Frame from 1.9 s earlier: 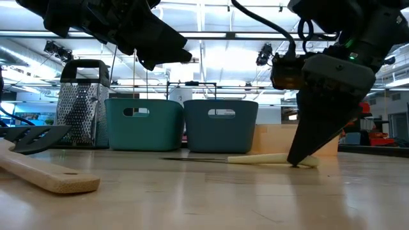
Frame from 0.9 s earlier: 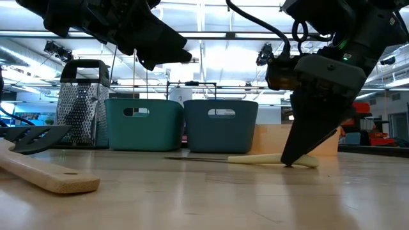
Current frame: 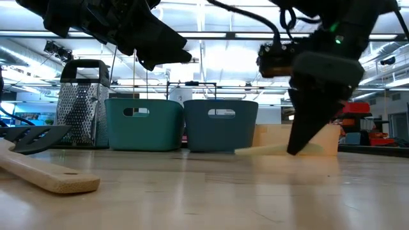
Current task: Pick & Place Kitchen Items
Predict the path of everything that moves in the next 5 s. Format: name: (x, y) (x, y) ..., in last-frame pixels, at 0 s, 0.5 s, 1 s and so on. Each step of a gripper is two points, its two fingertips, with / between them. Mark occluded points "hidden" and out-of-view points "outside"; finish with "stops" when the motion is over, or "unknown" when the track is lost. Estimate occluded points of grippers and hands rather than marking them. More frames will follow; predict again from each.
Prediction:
knife with cream handle: (254, 151) (242, 98) (238, 63) (239, 77) (226, 96) hidden hidden hidden hidden hidden hidden
robot's left gripper: (190, 57)/(186, 44) (190, 58)/(185, 45) (190, 58)/(185, 45) (189, 59)/(185, 46) (189, 60)/(184, 47) (189, 60)/(184, 47) (189, 60)/(185, 48) (189, 61)/(185, 48) (189, 61)/(185, 48) (189, 61)/(185, 49) (181, 57)/(169, 36)
robot's right gripper: (290, 153)/(291, 153) (268, 100)/(270, 101) (258, 62)/(262, 62) (248, 77)/(253, 76) (231, 93)/(235, 93) (233, 118)/(238, 118) (227, 119)/(232, 120) (227, 120)/(232, 121) (224, 119)/(233, 121) (218, 105)/(223, 107) (206, 79)/(208, 82)

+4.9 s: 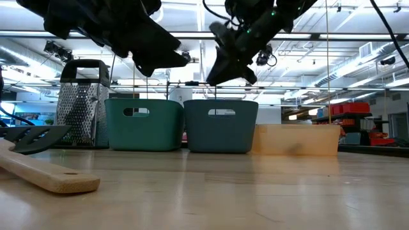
wooden spatula: (33, 170) (33, 170) (33, 170) (33, 170) (33, 170) (33, 170) (33, 170) (41, 167) (66, 149) (70, 95) (72, 41)
robot's left gripper: (185, 62)/(179, 46) (107, 42)/outside (7, 102)/outside (1, 90)/outside (2, 125)/outside (8, 140)/outside (15, 150)/outside (6, 174)/outside (8, 163)/outside (52, 101)/(43, 102) (90, 46)/(89, 43)
robot's right gripper: (208, 82)/(211, 85) (207, 65)/(208, 71) (211, 56)/(212, 62) (211, 58)/(212, 64) (211, 58)/(212, 64) (211, 56)/(212, 62) (211, 56)/(212, 62) (211, 55)/(212, 61) (211, 56)/(212, 62) (215, 60)/(216, 66) (215, 60)/(216, 65)

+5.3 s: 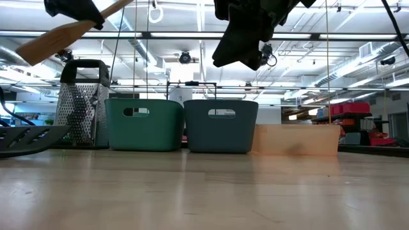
wooden spatula: (73, 31) (97, 29) (132, 36) (143, 61) (147, 77) (148, 95) hidden hidden hidden hidden hidden
robot's left gripper: (101, 28)/(103, 25) (121, 21)/(124, 18) (144, 34)/(147, 31) (149, 59)/(153, 56) (150, 77)/(154, 74) (151, 93)/(156, 92) (150, 95)/(156, 93) (158, 91)/(163, 88) (162, 71)/(165, 64) (124, 73)/(126, 63) (67, 74)/(68, 63)

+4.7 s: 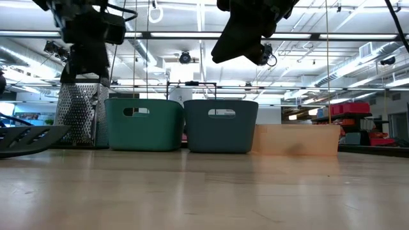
black slotted spatula: (27, 140) (27, 140) (27, 140) (27, 140) (27, 140) (27, 140) (27, 140) (28, 141) (29, 141) (32, 142) (47, 137)
robot's left gripper: (106, 75)/(108, 65) (36, 76)/(36, 65) outside outside outside outside outside outside outside outside outside
robot's right gripper: (214, 56)/(215, 62) (214, 56)/(215, 62) (214, 56)/(215, 62) (214, 57)/(215, 62) (214, 57)/(215, 61) (215, 57)/(216, 62) (218, 52)/(218, 57) (218, 50)/(218, 55) stops

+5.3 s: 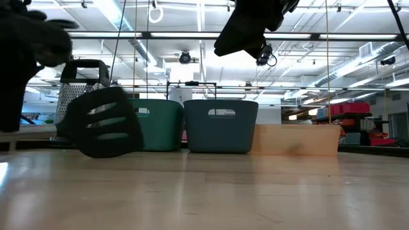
black slotted spatula: (63, 128) (40, 135) (49, 148) (51, 148) (53, 148) (56, 139) (64, 95) (72, 52) (110, 42) (130, 54) (135, 58)
robot's left gripper: (1, 135)/(7, 135) (8, 117)/(10, 117) outside/(1, 117) outside outside outside outside/(2, 109) (57, 60)/(63, 60) (106, 49)/(111, 47) (128, 58)/(133, 57) (137, 63)/(141, 62)

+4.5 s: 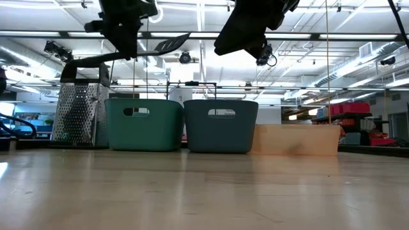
black slotted spatula: (130, 54) (135, 58) (141, 61) (144, 63) (144, 65) (146, 67) (148, 76) (145, 98) (146, 104) (151, 112) (151, 112)
robot's left gripper: (128, 58)/(133, 57) (137, 63)/(141, 62) (140, 65)/(144, 65) (133, 69)/(137, 68) (132, 70)/(136, 70) (139, 70)/(144, 69) (141, 81)/(146, 81) (141, 105)/(146, 104) (144, 106)/(148, 105) (141, 106)/(154, 103) (173, 85)/(181, 78)
robot's right gripper: (217, 47)/(217, 53) (217, 47)/(217, 53) (210, 39)/(210, 46) (201, 27)/(201, 35) (199, 31)/(201, 37) (200, 31)/(201, 37) (200, 31)/(201, 37) (200, 31)/(201, 37) (198, 34)/(199, 39) (198, 34)/(199, 39) (198, 38)/(200, 42)

